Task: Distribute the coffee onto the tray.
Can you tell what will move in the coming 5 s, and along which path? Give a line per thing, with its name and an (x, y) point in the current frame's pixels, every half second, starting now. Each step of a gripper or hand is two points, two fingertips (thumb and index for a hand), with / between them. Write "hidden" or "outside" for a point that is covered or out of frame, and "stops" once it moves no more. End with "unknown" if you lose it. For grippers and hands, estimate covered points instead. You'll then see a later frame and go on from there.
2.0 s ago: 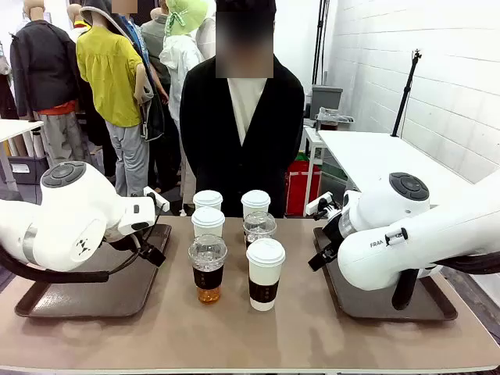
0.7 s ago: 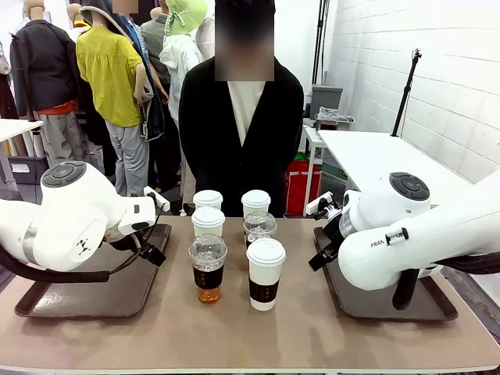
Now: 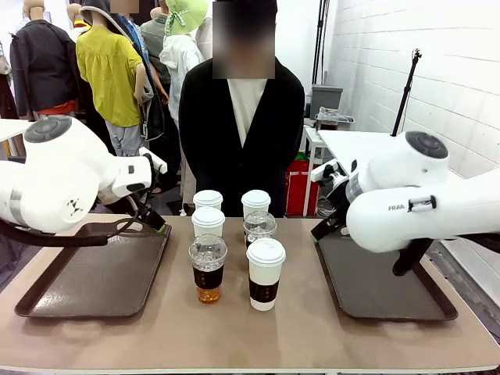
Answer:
white paper cup with black sleeve: (255, 216) (255, 216) (255, 216) (255, 216) (255, 216) (255, 216) (255, 216) (255, 216) (257, 195) (249, 179) (217, 182)
hand on the left: outside outside outside outside outside outside outside outside (238, 145)/(230, 155) (249, 143)/(241, 155) (224, 157)/(216, 168)
hand on the right: outside outside outside outside outside outside (270, 194)/(283, 205) (265, 205)/(265, 218) (258, 185)/(260, 195) (249, 168)/(249, 176) (250, 170)/(247, 177)
robot's left gripper: (161, 231)/(137, 215) (158, 217)/(135, 200) (158, 213)/(138, 195) (152, 201)/(140, 185) (145, 205)/(140, 188) (140, 209)/(136, 191) stops
robot's right gripper: (338, 224)/(314, 238) (342, 208)/(318, 223) (345, 206)/(323, 220) (348, 201)/(333, 215) (349, 201)/(340, 215) (352, 202)/(343, 215) (352, 202)/(343, 215) (353, 202)/(344, 216) (352, 202)/(344, 216) (353, 203)/(345, 217) (355, 206)/(349, 221)

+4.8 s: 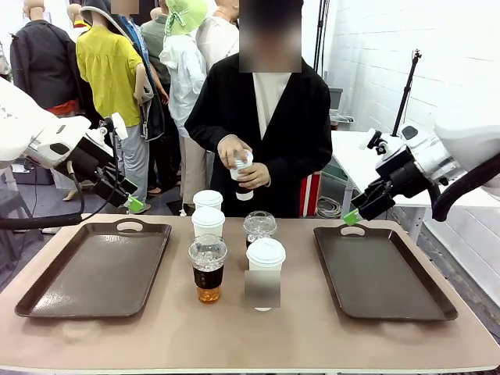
white paper cup with black sleeve: (242, 174) (179, 192) (115, 211) (89, 218) stops
hand on the left: (251, 151)/(245, 162) (185, 167)/(173, 176) (119, 183)/(101, 191) (89, 188)/(64, 193) (134, 187)/(119, 173) (166, 206)/(140, 198) (184, 212)/(171, 211) outside outside outside outside
hand on the right: (243, 164)/(238, 171) (260, 178)/(261, 185) (277, 192)/(283, 200) (291, 201)/(298, 208) (307, 216)/(313, 221) (310, 218)/(316, 223) outside (305, 219)/(311, 223) (299, 211)/(306, 216) (301, 174)/(310, 181) (285, 175)/(294, 184)
robot's right gripper: (353, 205)/(346, 220) (355, 207)/(352, 226) (350, 221)/(355, 244) (345, 223)/(349, 243) (344, 219)/(345, 238) (344, 220)/(345, 238) (343, 222)/(343, 240) (331, 226)/(332, 244) (327, 232)/(332, 249) (324, 234)/(330, 250) (315, 230)/(320, 246)

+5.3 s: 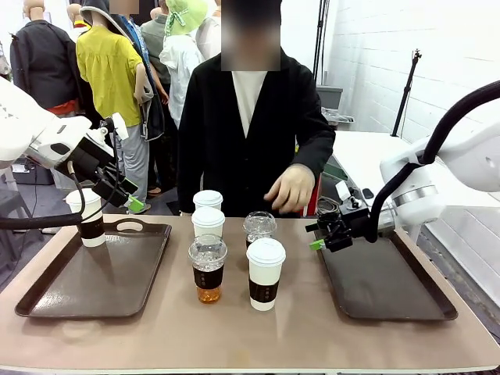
white paper cup with black sleeve: (265, 273) (265, 273) (266, 267) (252, 223) (237, 180) (209, 153) (140, 191) (131, 213) stops
hand on the left: (192, 216)/(185, 221) (191, 213)/(184, 216) (198, 192)/(192, 200) (204, 166)/(202, 179) (210, 140)/(211, 157) (203, 130)/(200, 144) (152, 177)/(126, 166) (147, 200)/(125, 184) (150, 194)/(137, 184) (190, 211)/(180, 211) outside
hand on the right: (265, 198)/(273, 207) (251, 241)/(264, 270) (255, 234)/(270, 262) (258, 191)/(268, 215) (261, 149)/(267, 169) (269, 135)/(271, 149) (289, 214)/(295, 219) (300, 218)/(305, 222) outside outside outside
robot's right gripper: (306, 230)/(311, 246) (297, 232)/(301, 249) (320, 224)/(323, 240) (323, 225)/(325, 241) (323, 225)/(325, 240) (323, 225)/(325, 241) (305, 232)/(309, 247) (290, 234)/(294, 249) (281, 235)/(284, 250) (273, 236)/(276, 251) (269, 237)/(271, 252)

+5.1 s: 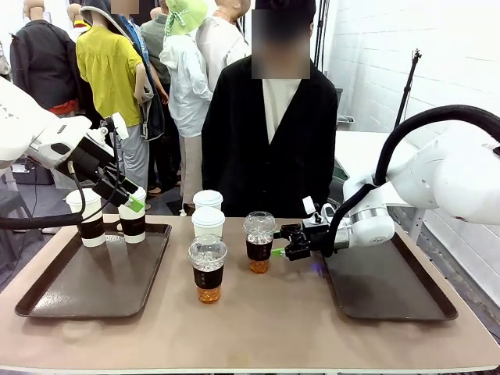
white paper cup with black sleeve: (209, 236) (209, 236) (209, 236) (209, 236) (209, 236) (209, 236) (209, 236) (200, 234) (156, 225) (112, 216) (79, 229)
clear plastic cup of iced drink: (259, 241) (259, 241) (259, 241) (259, 241) (271, 231) (289, 222) (322, 225) (349, 229) (351, 235) (353, 240) (353, 240)
hand on the left: outside outside outside (197, 211)/(192, 217) (195, 198)/(188, 207) (195, 188)/(186, 199) (209, 199)/(199, 215) (211, 206)/(199, 225) (168, 199)/(151, 213) (125, 191)/(104, 201) (97, 206)/(69, 211)
robot's right gripper: (267, 238)/(270, 253) (259, 239)/(263, 254) (250, 242)/(254, 257) (249, 244)/(252, 254) (253, 242)/(255, 251) (283, 220)/(285, 227) (323, 221)/(325, 229) (339, 234)/(342, 244) (343, 241)/(346, 251) stops

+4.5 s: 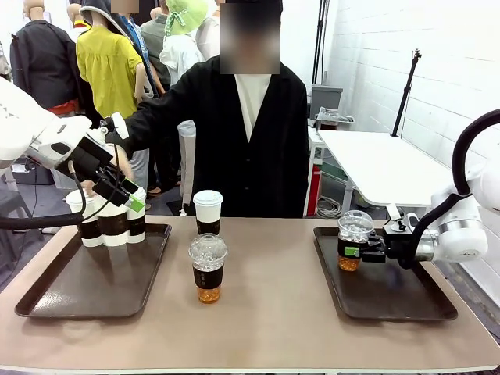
white paper cup with black sleeve: (112, 216) (79, 229) (71, 235) stops
hand on the left: (125, 191)/(104, 201) (97, 206)/(69, 211) (91, 209)/(45, 213) (119, 178)/(77, 180) (162, 130)/(146, 129) outside outside outside outside (205, 203)/(199, 213) (207, 189)/(199, 194)
robot's right gripper: (342, 242)/(344, 251) (343, 241)/(347, 253) (348, 242)/(350, 255) (360, 245)/(362, 258) (370, 251)/(371, 264) (370, 250)/(371, 263) (370, 250)/(371, 263) (370, 255)/(372, 269) (366, 261)/(370, 277) (351, 269)/(357, 288) (323, 272)/(327, 293)

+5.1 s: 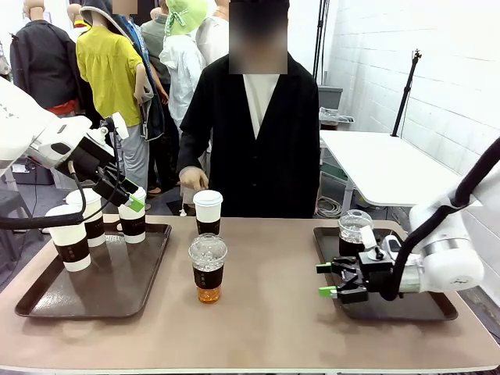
white paper cup with black sleeve: (208, 216) (208, 216) (210, 213) (203, 202) (158, 190) (130, 210) (117, 229) stops
hand on the left: (207, 186)/(198, 190) (224, 186)/(202, 191) (226, 191)/(206, 195) (214, 177)/(201, 188) (175, 165)/(150, 168) (147, 182)/(119, 189) (133, 197)/(106, 211) (153, 180)/(125, 189) (207, 176)/(191, 179) (248, 188)/(245, 194) (243, 200)/(238, 206)
robot's right gripper: (316, 271)/(320, 291) (291, 266)/(294, 286) (287, 266)/(289, 286) (284, 263)/(286, 282) (259, 260)/(259, 279) (239, 261)/(239, 281) (227, 263)/(228, 282) (220, 264)/(221, 284) (215, 264)/(216, 285) (207, 260)/(207, 280) (197, 260)/(196, 279)

